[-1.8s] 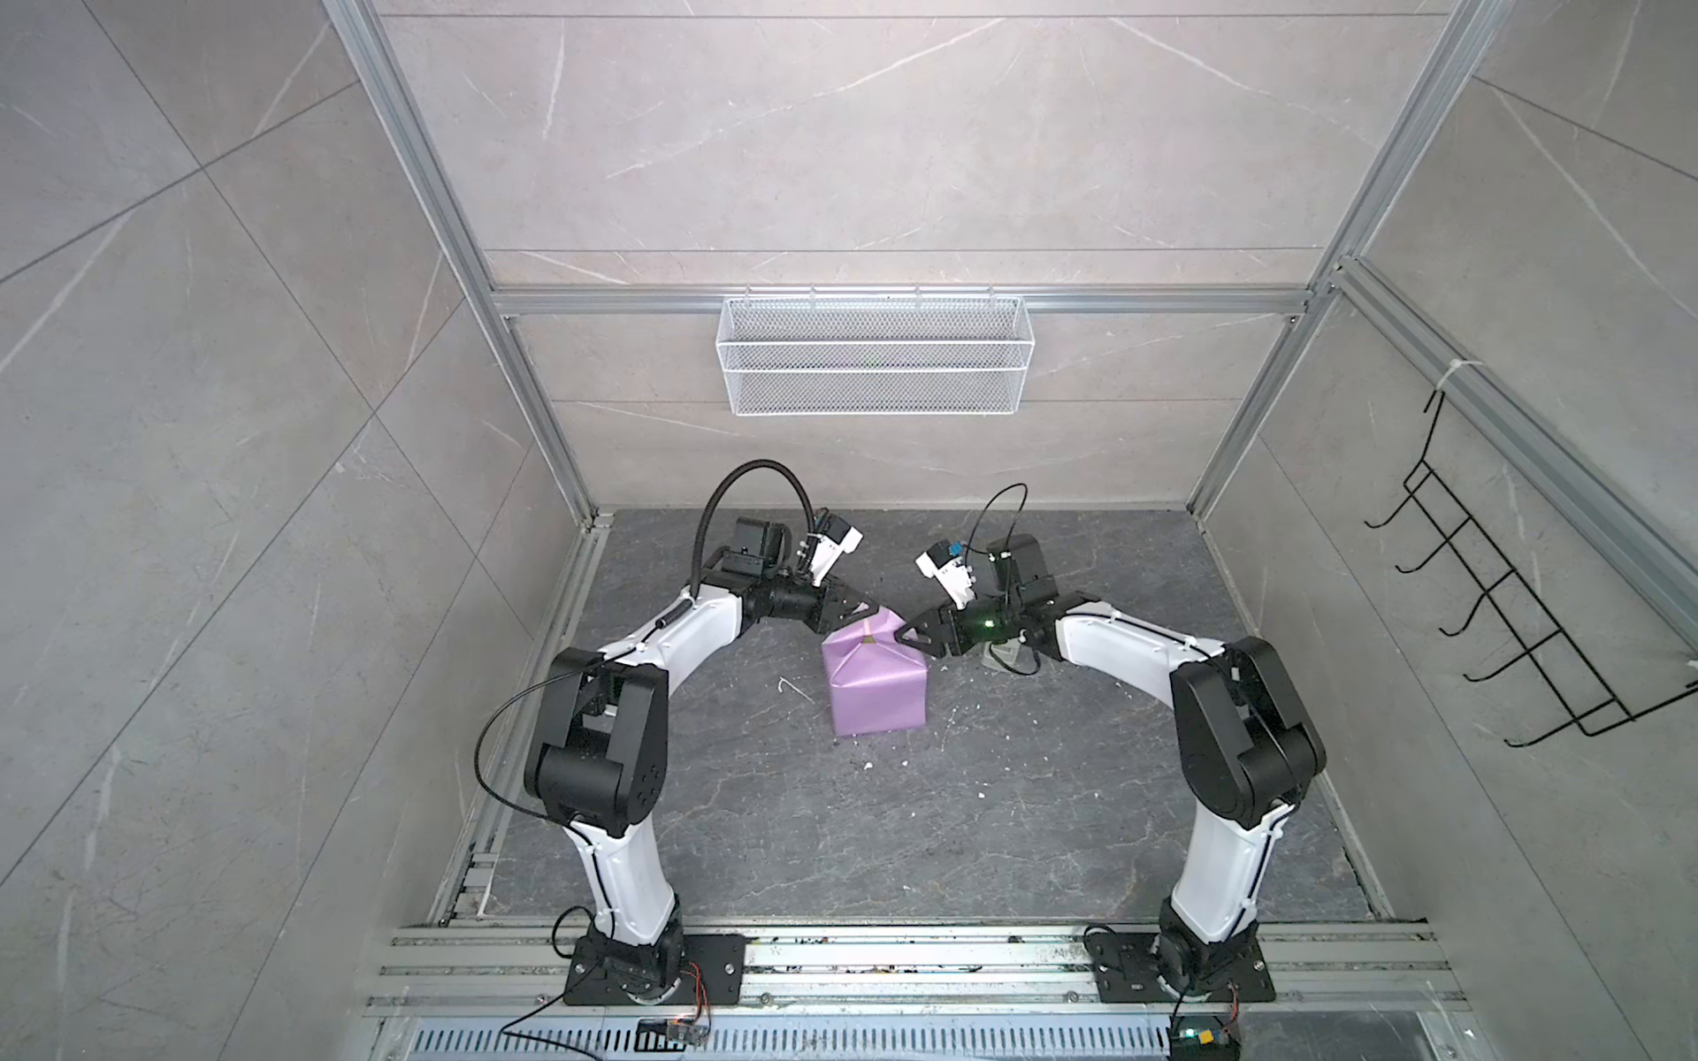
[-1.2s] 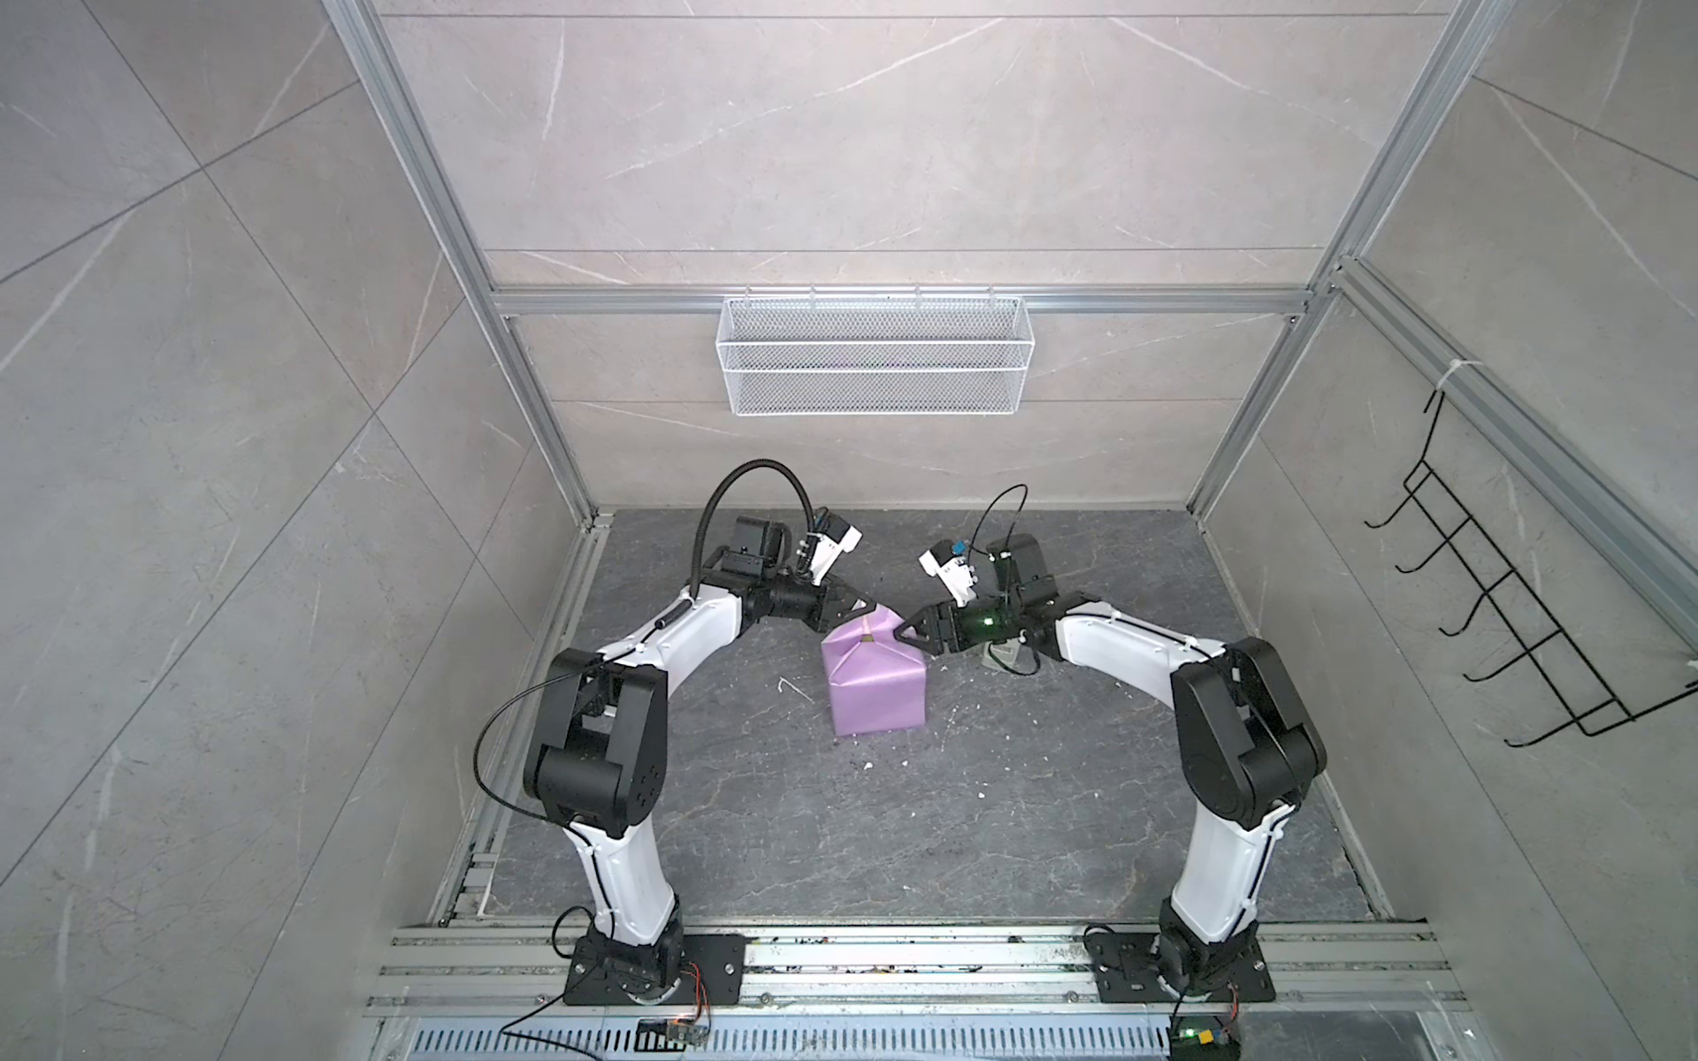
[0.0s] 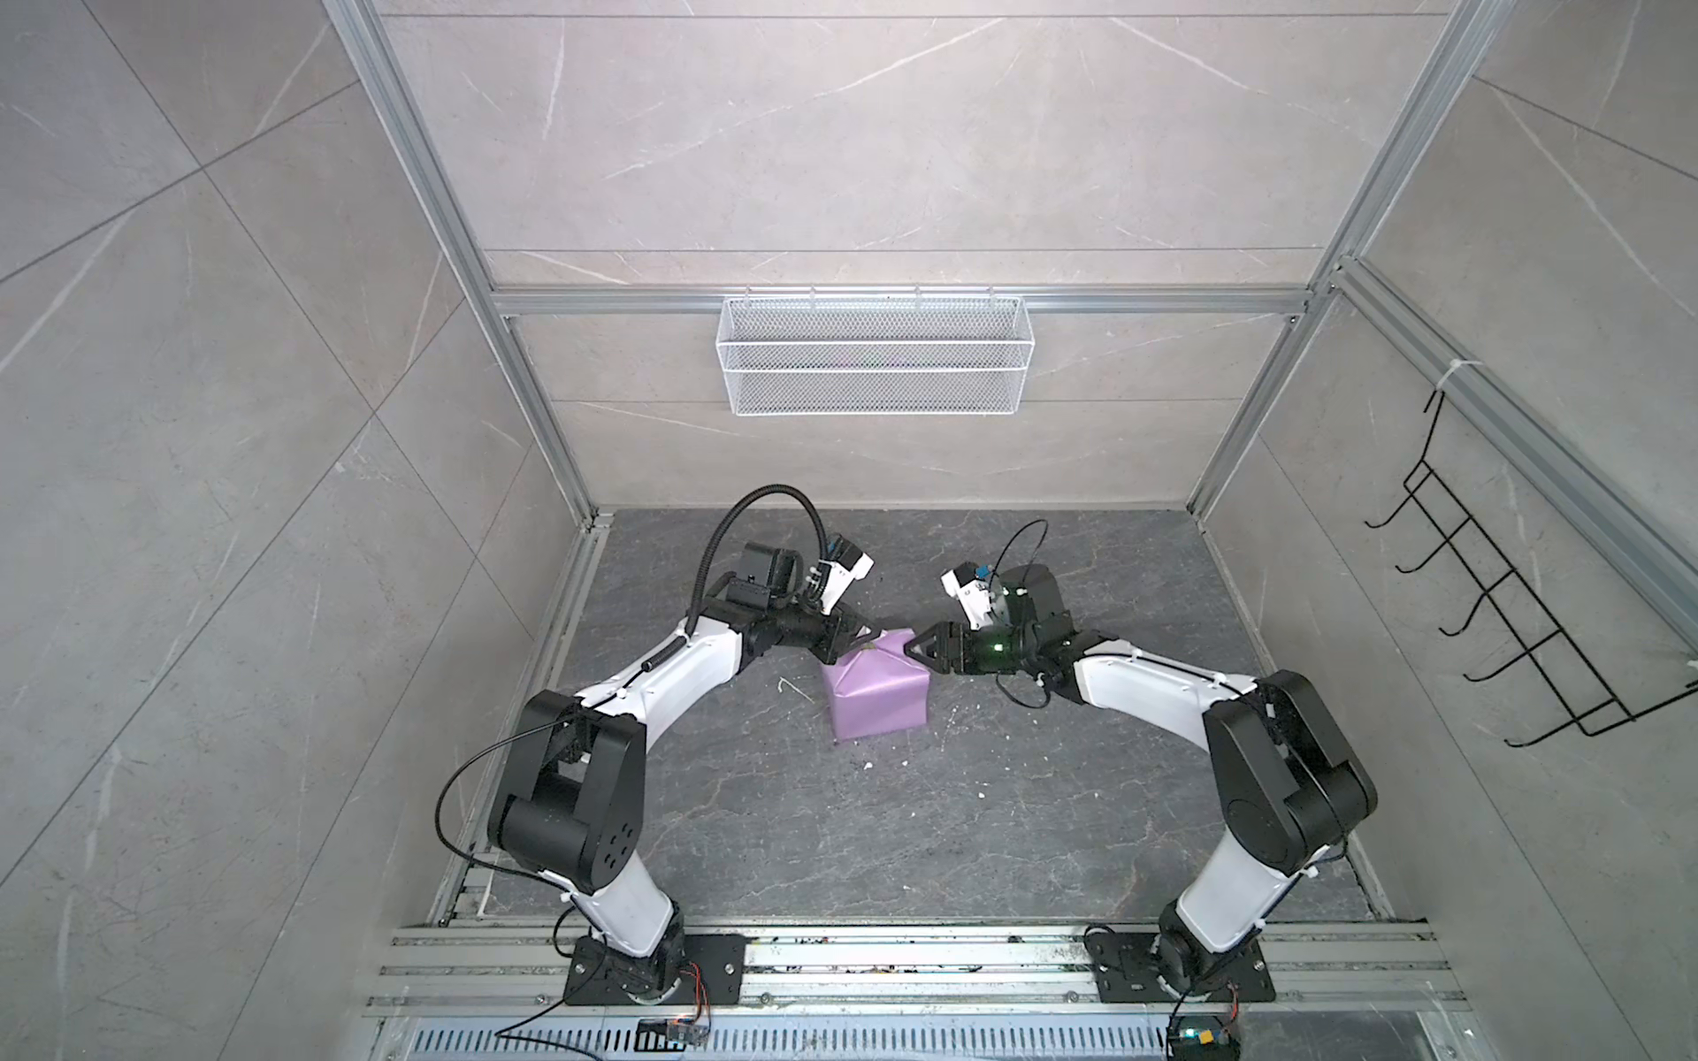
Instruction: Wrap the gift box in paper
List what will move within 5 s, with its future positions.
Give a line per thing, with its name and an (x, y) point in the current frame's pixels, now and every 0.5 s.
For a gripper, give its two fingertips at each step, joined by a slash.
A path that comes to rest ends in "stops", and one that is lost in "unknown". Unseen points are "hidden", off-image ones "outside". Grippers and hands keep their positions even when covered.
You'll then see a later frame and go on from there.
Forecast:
left gripper: (881, 631)/(873, 642) (886, 647)/(878, 658) (893, 663)/(886, 671) (899, 676)/(891, 684) (899, 676)/(891, 684) (897, 668)/(891, 676) (873, 654)/(868, 664) stops
right gripper: (902, 645)/(905, 653) (899, 647)/(905, 655) (898, 644)/(904, 652) (897, 639)/(902, 647) (881, 639)/(886, 647) (883, 642)/(889, 650) (883, 642)/(889, 650) (885, 641)/(890, 649) (907, 634)/(912, 642) (985, 622)/(988, 630) (1003, 625)/(1006, 633)

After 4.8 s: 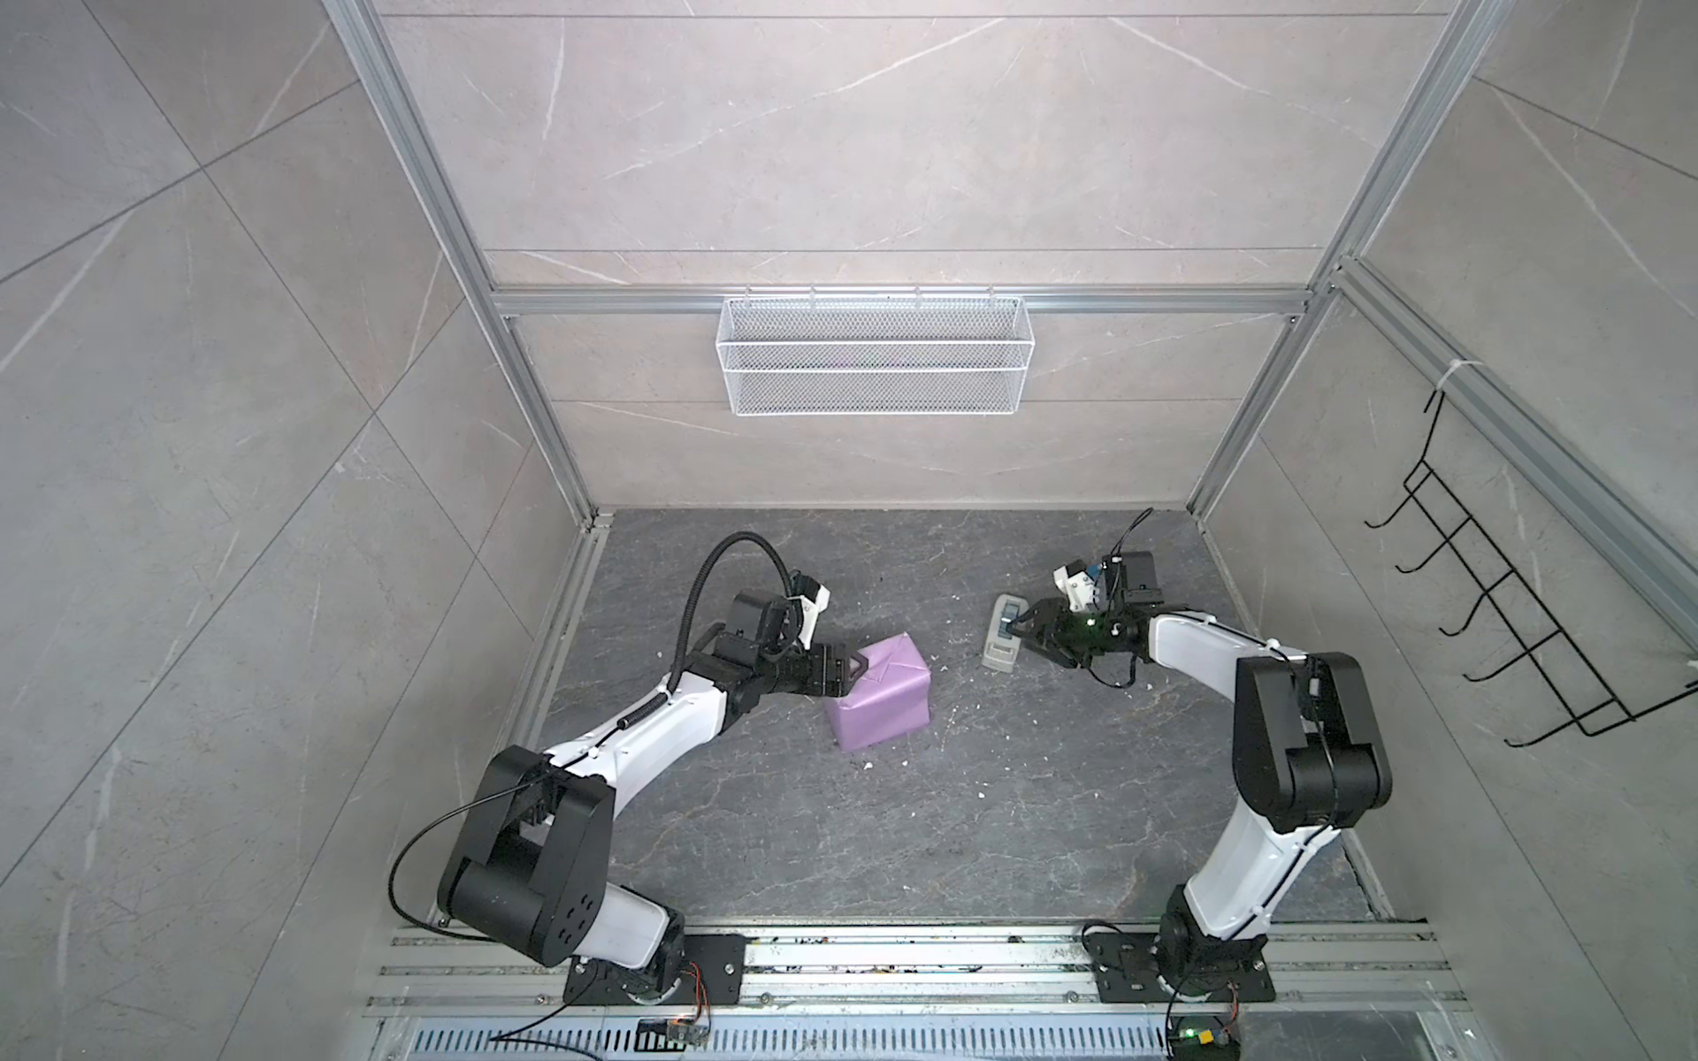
right gripper: (1006, 623)/(1008, 631) (1000, 629)/(1003, 637) (998, 629)/(1000, 637) (996, 629)/(998, 637) (996, 630)/(999, 637) (998, 631)/(1000, 637) (998, 631)/(1000, 636) (998, 629)/(1000, 634) (990, 650)/(992, 655) stops

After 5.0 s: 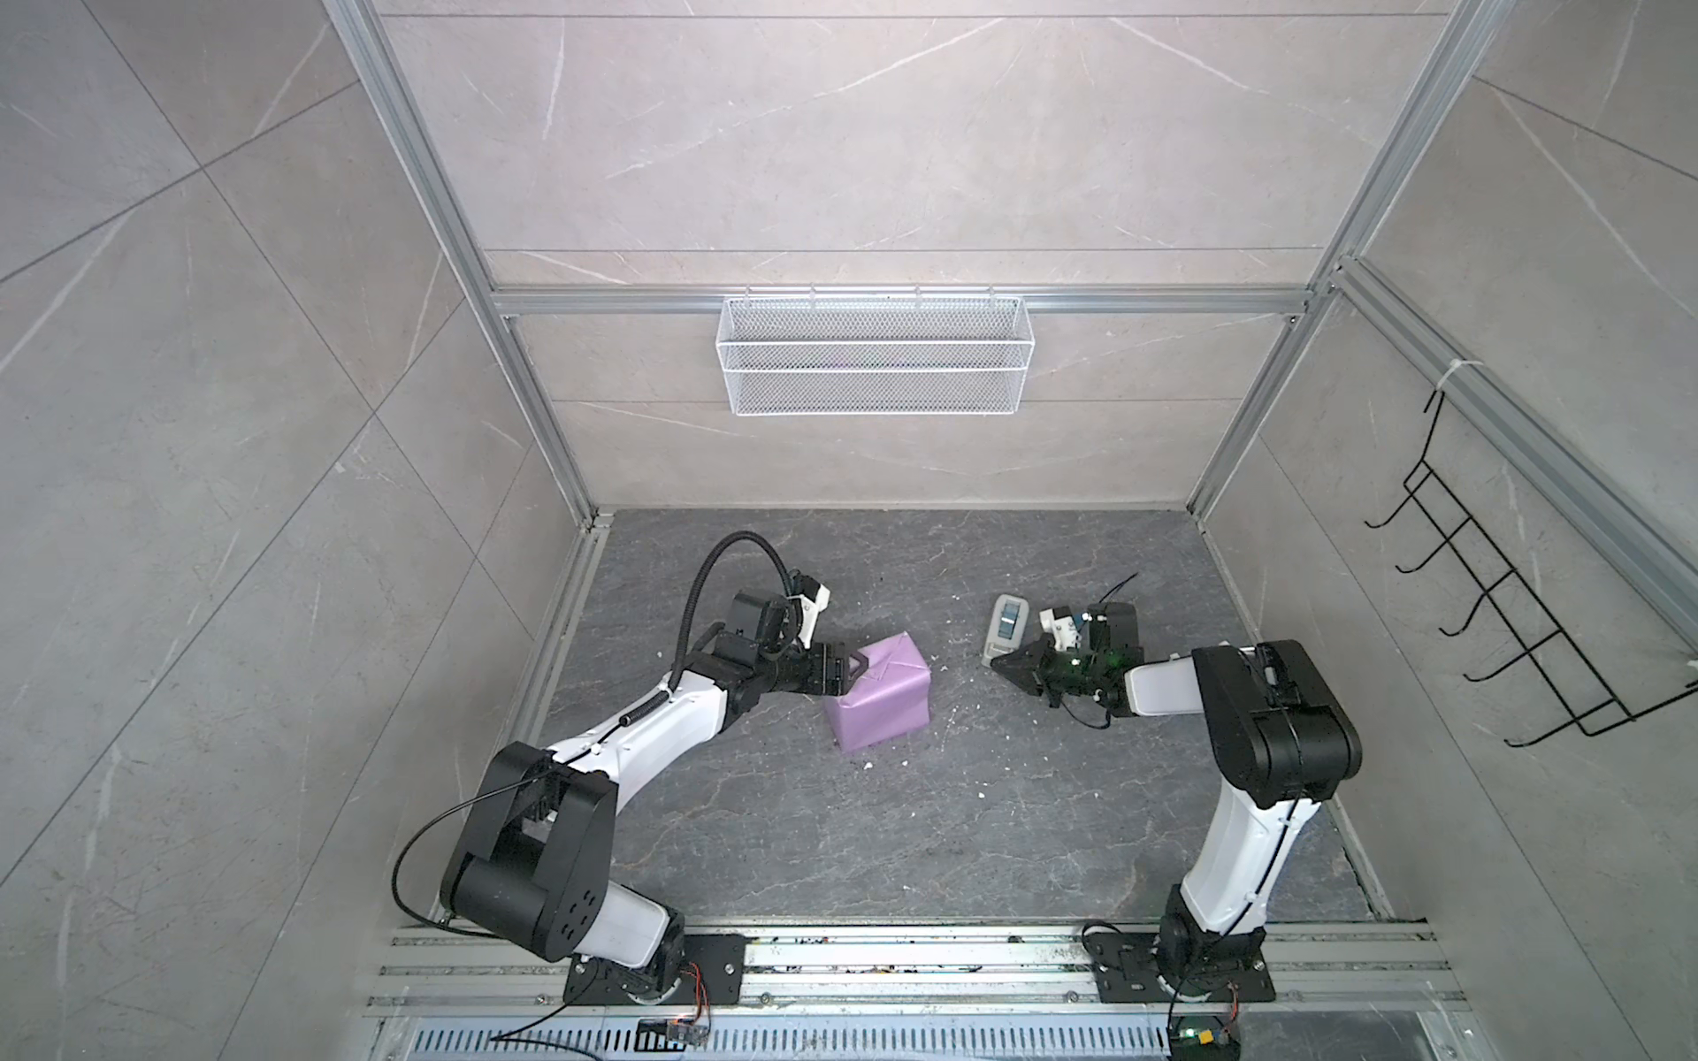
right gripper: (990, 660)/(992, 666) (998, 674)/(1000, 679) (955, 645)/(958, 650) (906, 656)/(909, 662) (868, 666)/(870, 671) stops

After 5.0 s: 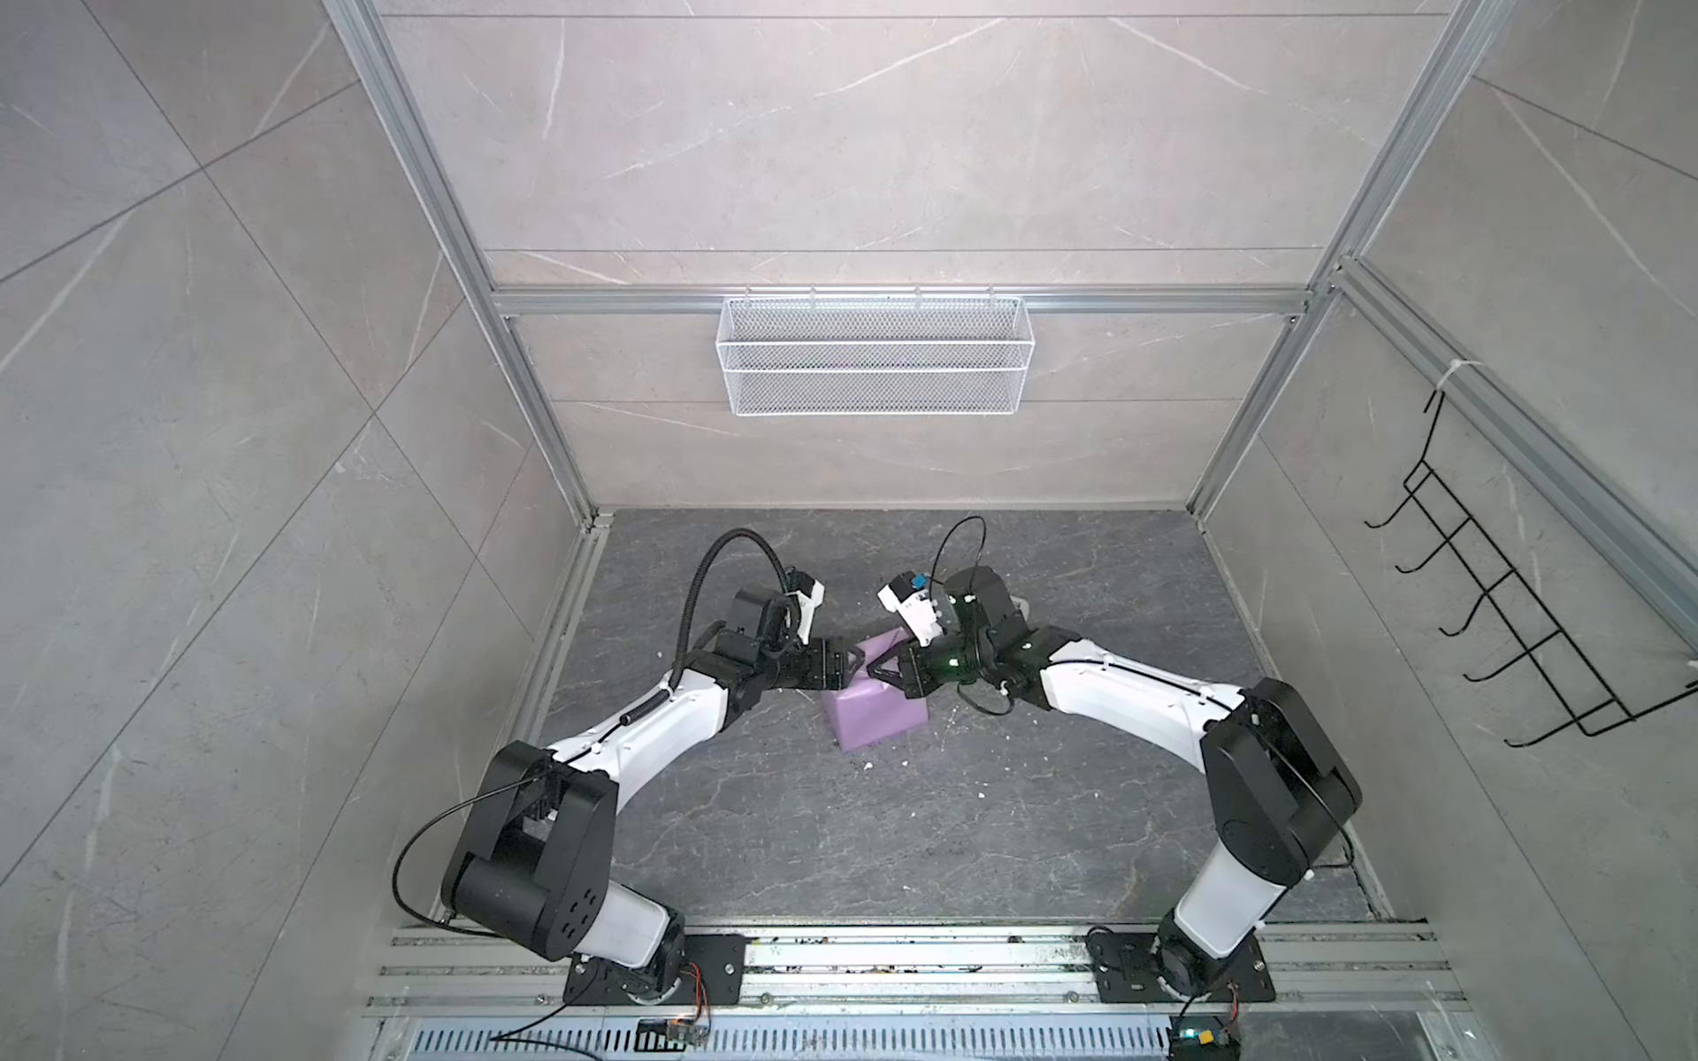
left gripper: (868, 653)/(862, 663) (868, 654)/(862, 665) (868, 655)/(862, 666) (868, 655)/(862, 666) (867, 655)/(862, 666) (866, 655)/(861, 666) (863, 655)/(858, 666) (855, 657)/(850, 667) (844, 659)/(840, 671) (847, 704)/(842, 723) (848, 725)/(845, 747)
right gripper: (865, 666)/(868, 671) (865, 656)/(870, 663) (876, 638)/(881, 646) (874, 656)/(877, 664) (867, 670)/(872, 678) (864, 663)/(870, 671) (864, 655)/(869, 663) (870, 640)/(876, 648) (889, 637)/(894, 646) (910, 690)/(916, 701) (885, 682)/(893, 693)

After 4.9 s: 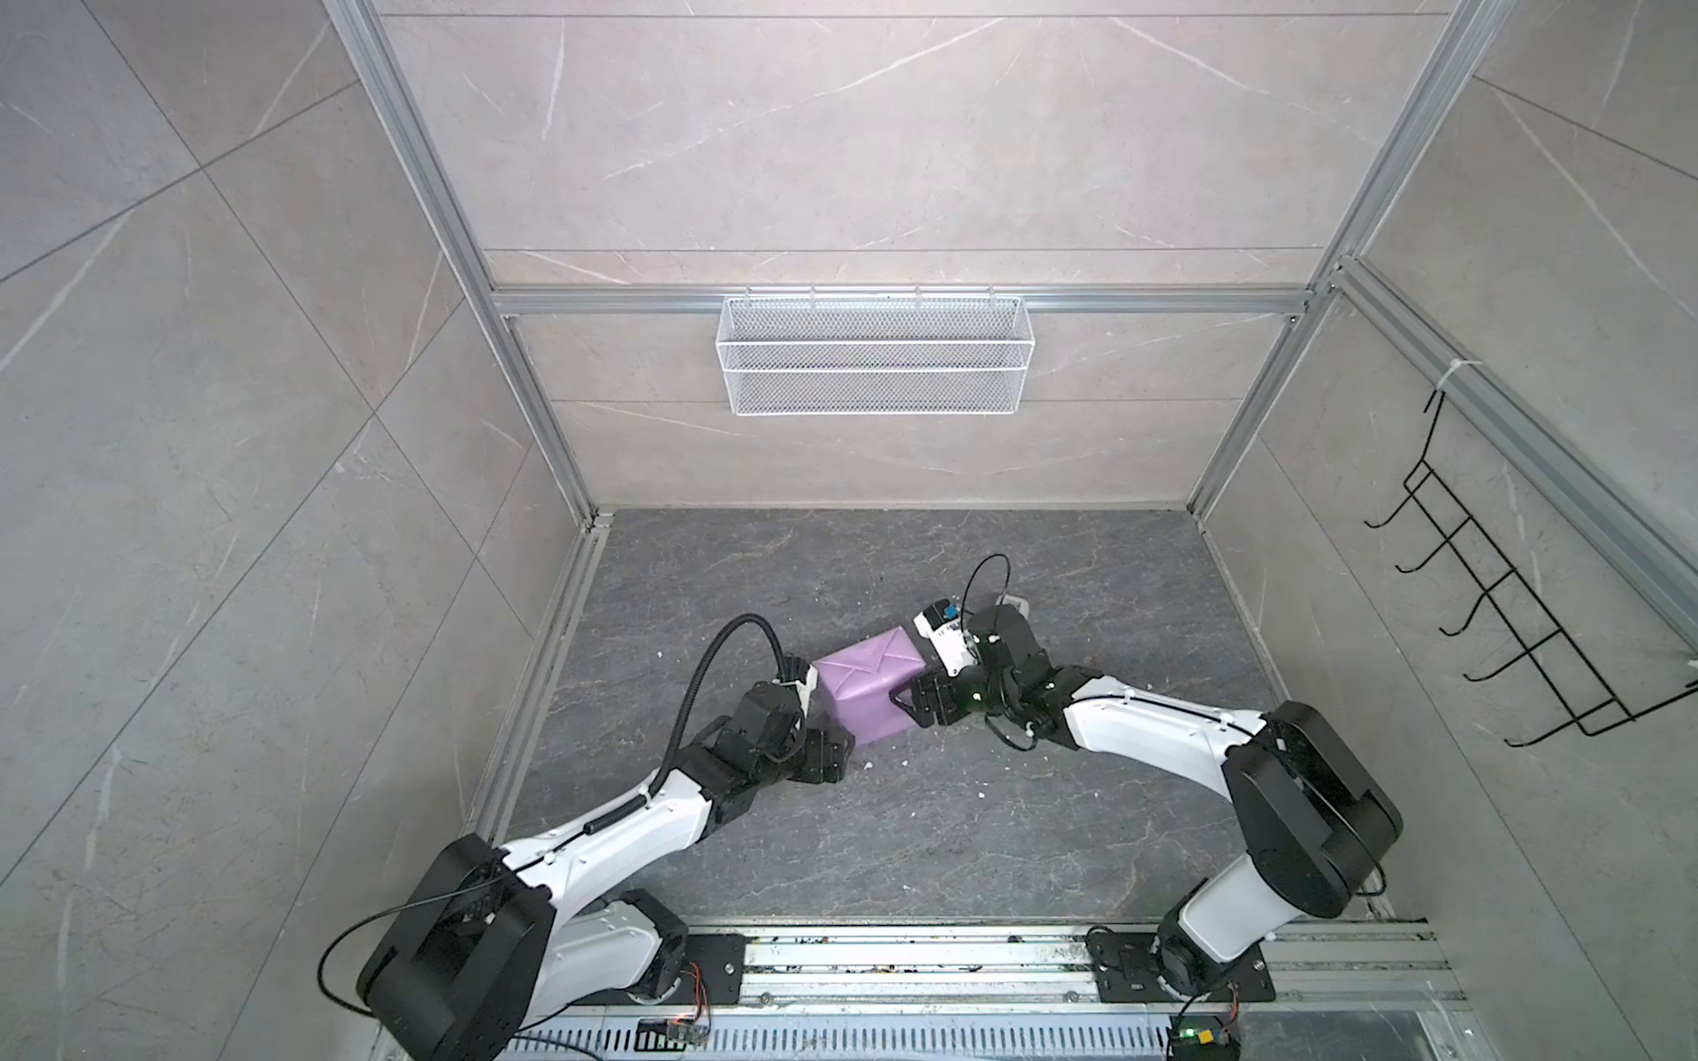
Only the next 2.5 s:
purple paper-wrapped gift box: (873, 687) (857, 658) (846, 637) (855, 649) (862, 661) (868, 672)
left gripper: (852, 740)/(846, 761) (835, 666)/(838, 689) (826, 610)/(834, 633) (828, 625)/(839, 644) (778, 644)/(787, 666) (728, 663)/(734, 689)
right gripper: (889, 692)/(897, 703) (873, 639)/(879, 651) (862, 605)/(867, 618) (886, 641)/(890, 653) (964, 651)/(965, 669) (1043, 662)/(1039, 686)

